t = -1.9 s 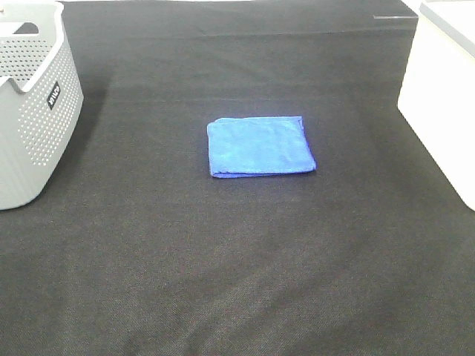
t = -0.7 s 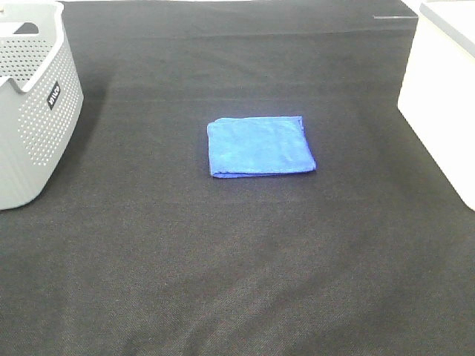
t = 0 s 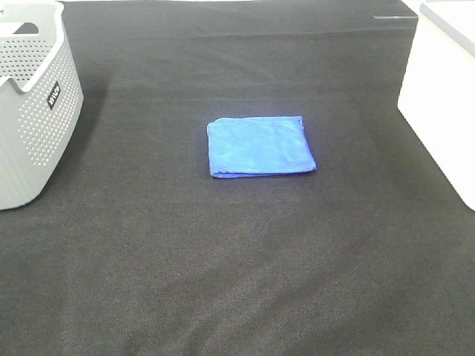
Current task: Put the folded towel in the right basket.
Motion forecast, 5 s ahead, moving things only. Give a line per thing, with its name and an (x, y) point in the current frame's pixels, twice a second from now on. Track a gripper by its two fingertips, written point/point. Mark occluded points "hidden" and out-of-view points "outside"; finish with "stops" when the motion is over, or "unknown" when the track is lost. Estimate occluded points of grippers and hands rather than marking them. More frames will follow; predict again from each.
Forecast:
black robot gripper: outside outside outside outside outside outside outside outside (300, 88)/(354, 105) (287, 124)/(334, 139) (283, 132)/(327, 146)

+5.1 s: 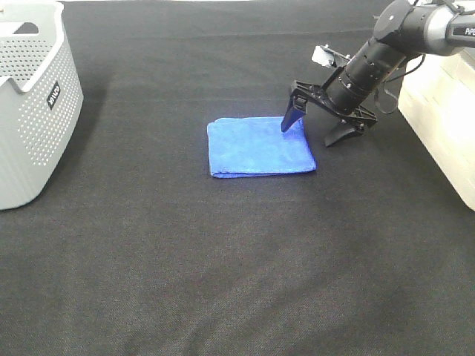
folded blue towel: (260, 146) (255, 147) (249, 148) (276, 99) (387, 39) (462, 25) hidden hidden hidden hidden hidden
black robot gripper: (283, 131)/(326, 145) (247, 142)/(283, 144) (251, 151)/(258, 149) (274, 94)/(281, 92) outside outside outside outside outside outside outside

